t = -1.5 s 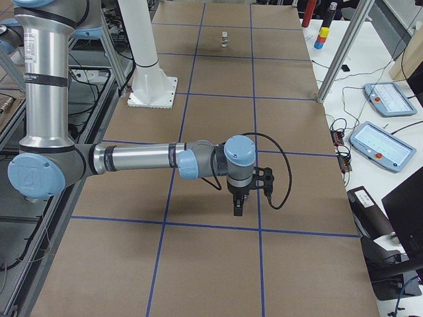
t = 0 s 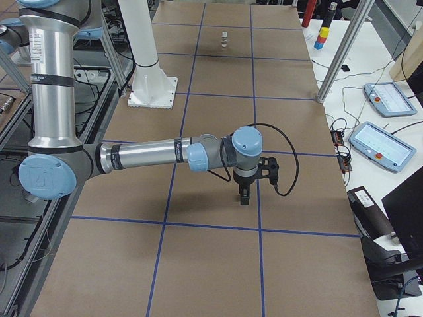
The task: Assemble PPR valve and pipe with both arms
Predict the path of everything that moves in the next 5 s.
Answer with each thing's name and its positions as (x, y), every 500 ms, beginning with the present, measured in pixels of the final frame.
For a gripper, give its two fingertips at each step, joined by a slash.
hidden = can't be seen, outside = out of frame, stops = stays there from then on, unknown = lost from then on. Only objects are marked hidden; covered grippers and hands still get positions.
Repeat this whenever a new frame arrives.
robot's left gripper: outside (246, 1)/(243, 6) (241, 18)/(240, 24) (232, 28)/(231, 35) (227, 32)/(226, 39) (226, 34)/(225, 40) stops
robot's right gripper: (243, 181)/(243, 203) (244, 179)/(247, 199) (245, 181)/(249, 200) (245, 175)/(247, 195) (243, 173)/(245, 193) stops

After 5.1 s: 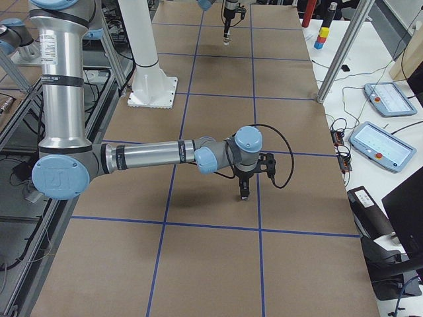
white PPR valve: (227, 38) (235, 54) (244, 70) (246, 80) (242, 85) (238, 91) stops
robot's left gripper: (224, 35)/(223, 38) (232, 44)/(232, 48) (244, 65)/(244, 70) (244, 79)/(244, 83) (238, 85)/(238, 89) (237, 87)/(236, 92) (237, 87)/(236, 92) (237, 85)/(236, 93) (238, 84)/(237, 92) (247, 67)/(246, 75) (250, 54)/(249, 61)
robot's right gripper: (242, 174)/(243, 194) (242, 175)/(243, 195) (242, 175)/(243, 195) (242, 175)/(242, 195) (241, 175)/(242, 195) (241, 176)/(242, 196) (241, 176)/(242, 196) (241, 177)/(242, 197) (241, 178)/(242, 198) (241, 185)/(247, 205) (249, 184)/(257, 202)

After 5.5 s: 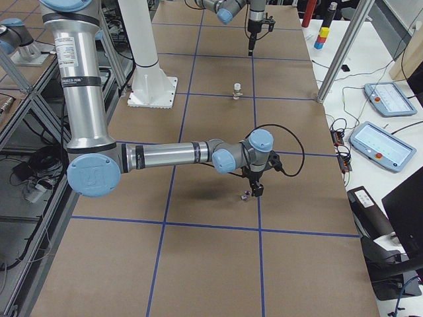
small metal pipe fitting: (245, 196) (245, 196) (245, 196) (245, 196) (245, 196) (245, 196) (246, 194) (256, 176) (267, 159) (266, 135) (261, 108)
robot's left gripper: (251, 51)/(249, 57) (251, 51)/(249, 58) (250, 51)/(248, 58) (250, 52)/(248, 58) (250, 52)/(248, 58) (250, 52)/(248, 58) (250, 53)/(248, 59) (249, 53)/(247, 59) (249, 52)/(247, 58) (255, 36)/(251, 43) (254, 28)/(250, 34)
robot's right gripper: (245, 178)/(254, 195) (241, 180)/(251, 196) (240, 184)/(250, 200) (241, 188)/(250, 201) (242, 191)/(249, 200) (242, 192)/(248, 201) (242, 193)/(247, 200) (246, 192)/(249, 197) (261, 171)/(264, 176) (269, 125)/(270, 130) (261, 94)/(261, 98)

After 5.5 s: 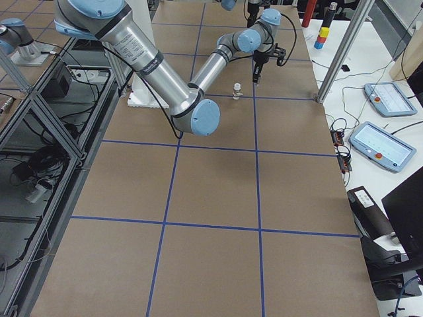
small metal pipe fitting: (256, 83) (251, 81) (247, 79) (242, 77) (240, 79) (239, 80) stops
robot's right gripper: (255, 78)/(254, 81) (251, 70)/(250, 72) (245, 72)/(244, 74) (243, 74)/(242, 77) (239, 77)/(238, 80) (238, 78)/(237, 81) stops

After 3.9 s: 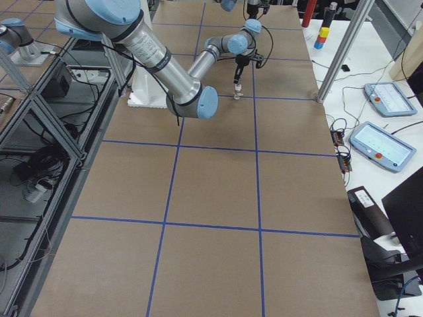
robot's left gripper: (251, 29)/(247, 35) (251, 29)/(247, 35) (251, 29)/(247, 35) (251, 29)/(247, 35) (251, 29)/(247, 35) (251, 29)/(247, 35) (251, 29)/(247, 35) (251, 29)/(247, 35) (251, 28)/(247, 35) (253, 20)/(249, 27) (256, 3)/(252, 8)
robot's right gripper: (236, 81)/(235, 84) (236, 80)/(235, 83) (236, 80)/(235, 83) (236, 82)/(235, 85) (236, 82)/(235, 85) (236, 82)/(235, 85) (236, 83)/(235, 87) (237, 79)/(235, 88) (239, 68)/(236, 79) (245, 71)/(242, 82) (255, 116)/(259, 130)

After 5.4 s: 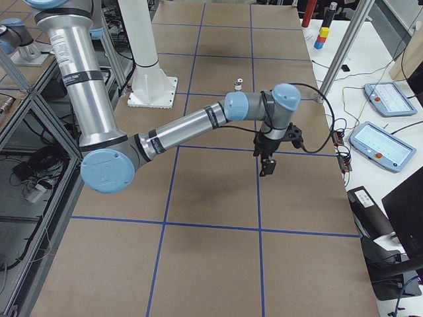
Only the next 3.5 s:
robot's left gripper: outside/(250, 1) outside stops
robot's right gripper: (255, 159)/(262, 178) (249, 193)/(256, 215) (239, 215)/(243, 239) (234, 219)/(235, 243) (234, 218)/(234, 243) (242, 204)/(242, 228) stops

